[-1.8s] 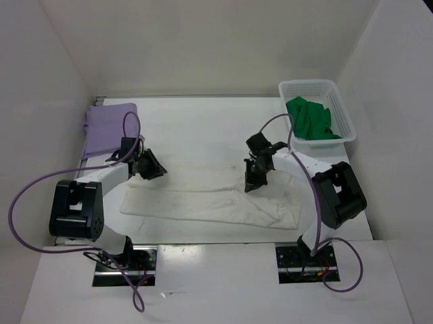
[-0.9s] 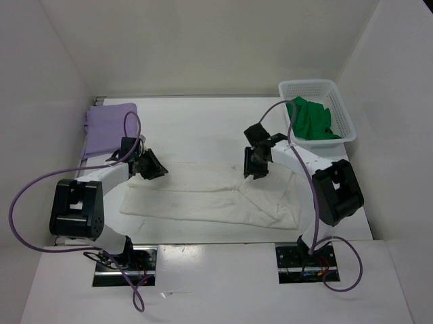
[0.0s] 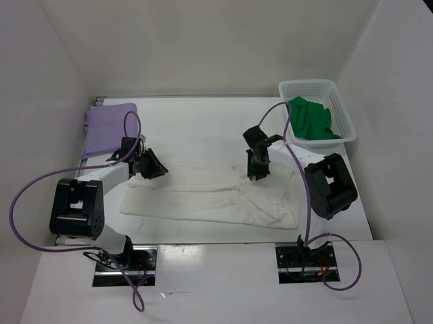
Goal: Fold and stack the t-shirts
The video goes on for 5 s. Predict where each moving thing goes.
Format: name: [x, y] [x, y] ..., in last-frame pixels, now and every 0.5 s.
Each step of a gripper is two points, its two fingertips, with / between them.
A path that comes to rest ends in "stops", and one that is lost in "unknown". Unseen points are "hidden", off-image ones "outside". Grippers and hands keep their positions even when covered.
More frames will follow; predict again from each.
white t-shirt: [214, 194] [214, 194] [214, 194] [214, 194] [214, 194] [214, 194] [211, 190] [201, 181] [188, 168] [183, 162] [183, 162]
left gripper: [168, 171]/[164, 175] [168, 171]/[164, 175] [168, 171]/[164, 175] [168, 164]/[165, 168] [173, 161]/[169, 165] [173, 165]/[169, 169] [161, 168]/[158, 171] [159, 165]/[157, 167] [168, 158]/[166, 160] [172, 156]/[170, 158] [173, 158]/[171, 160]
right gripper: [250, 180]/[256, 181] [250, 187]/[252, 188] [242, 192]/[244, 193] [238, 192]/[241, 193] [243, 196]/[245, 198] [245, 199]/[249, 201] [248, 188]/[251, 189] [242, 163]/[244, 165] [230, 136]/[232, 138] [233, 143]/[235, 145] [238, 144]/[240, 146]

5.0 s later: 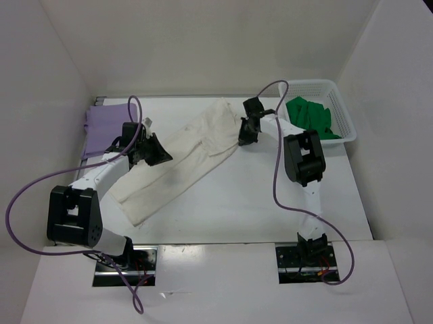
white t-shirt: [183, 162] [178, 156] [178, 156] [178, 156] [202, 160] [221, 167] [218, 168] [214, 168] stops
left gripper: [173, 159]/[171, 160] [183, 156]/[180, 158] [182, 158]/[179, 160] [181, 159]/[178, 162] [187, 150]/[181, 154] [190, 133]/[186, 139] [180, 118]/[186, 131] [170, 103]/[185, 123] [177, 162]/[178, 169] [186, 209]/[177, 216] [189, 225]/[181, 231]
right gripper: [238, 144]/[240, 146] [230, 129]/[234, 132] [214, 149]/[218, 151] [198, 169]/[201, 171] [228, 169]/[231, 170] [247, 172]/[253, 175] [245, 170]/[252, 173] [244, 167]/[250, 171] [247, 183]/[250, 186] [246, 203]/[252, 207] [245, 216]/[251, 220]

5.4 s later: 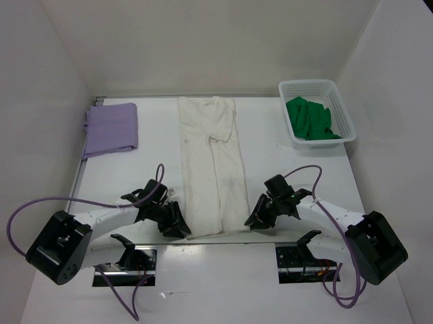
white t-shirt: [213, 168] [213, 168] [209, 149] [209, 143] [209, 139] [209, 136] [209, 138] [213, 154] stops
left gripper: [191, 233]/[185, 238] [193, 232]/[190, 234] [182, 192]/[179, 195] [183, 159]/[179, 162] [183, 141]/[178, 146] [189, 130]/[183, 135] [193, 166]/[188, 170] [183, 186]/[178, 189] [195, 183]/[191, 186] [198, 187]/[194, 190] [196, 192]/[190, 196]
right gripper: [244, 225]/[250, 229] [245, 226]/[248, 228] [237, 188]/[240, 190] [234, 155]/[237, 156] [235, 142]/[238, 144] [235, 133]/[238, 135] [228, 166]/[231, 167] [235, 189]/[238, 190] [218, 172]/[220, 174] [211, 164]/[213, 166] [211, 163]/[213, 165]

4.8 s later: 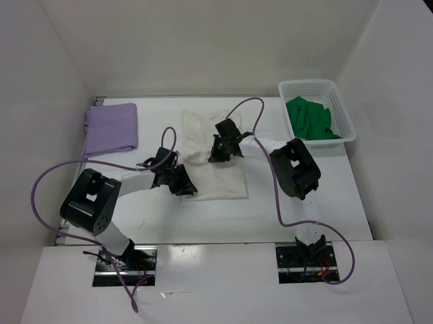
white t-shirt: [213, 157] [213, 157] [213, 157] [213, 157] [213, 157] [213, 157] [211, 163] [210, 157] [210, 144] stops
left gripper: [198, 191]/[194, 194] [192, 193]/[185, 198] [185, 196]/[177, 201] [186, 198]/[178, 203] [186, 198]/[181, 202] [186, 198]/[182, 201] [183, 203]/[180, 206] [182, 175]/[180, 177] [183, 129]/[180, 131] [187, 116]/[181, 121] [196, 146]/[189, 152]
right gripper: [208, 161]/[210, 162] [214, 167]/[216, 168] [220, 173]/[222, 175] [233, 189]/[239, 192] [240, 197]/[246, 200] [241, 198]/[245, 200] [243, 197]/[245, 199] [240, 168]/[243, 170] [236, 126]/[238, 128] [235, 121]/[238, 123] [230, 149]/[233, 150]

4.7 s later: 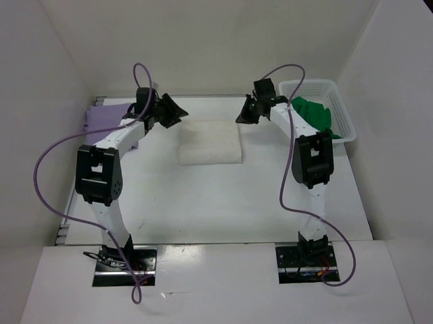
white t-shirt: [210, 142] [208, 144] [205, 151] [204, 153] [208, 151] [186, 108] [137, 113] [119, 124] stops
left gripper: [189, 113]/[181, 121] [197, 157]/[189, 163] [186, 157]/[175, 167] [178, 158]/[167, 169] [188, 152]/[183, 157] [176, 104]/[174, 106] [137, 116]/[131, 133] [168, 148]/[161, 161] [207, 166]/[201, 170] [210, 171]/[203, 175] [211, 171]/[203, 175]
right gripper: [235, 122]/[238, 124] [230, 159]/[232, 160] [234, 162]/[238, 165] [234, 156]/[241, 159] [233, 155]/[240, 158] [237, 153]/[244, 157] [239, 154]/[246, 157] [263, 123]/[271, 128] [289, 101]/[297, 107] [297, 106]/[302, 112] [296, 108]/[300, 112]

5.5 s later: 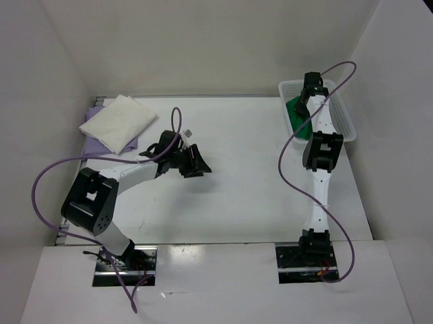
green t-shirt: [309, 119] [290, 86] [236, 68] [215, 142] [206, 179] [206, 179] [206, 179] [207, 179] [209, 176] [212, 173] [215, 171]
left gripper: [212, 171]/[204, 176] [204, 152]/[196, 158] [171, 140]/[164, 150] [158, 150]/[149, 161] [158, 160]/[148, 171] [168, 171]/[158, 179] [174, 180]/[165, 186] [174, 174]/[169, 178] [172, 163]/[169, 166] [167, 163]/[163, 166] [163, 163]/[158, 167]
right gripper: [295, 109]/[298, 113] [282, 59]/[285, 63] [272, 16]/[275, 20] [257, 100]/[262, 106] [235, 149]/[242, 154] [210, 161]/[218, 163] [198, 167]/[204, 168] [204, 162]/[207, 163] [222, 156]/[225, 157] [244, 161]/[247, 162] [267, 166]/[269, 168]

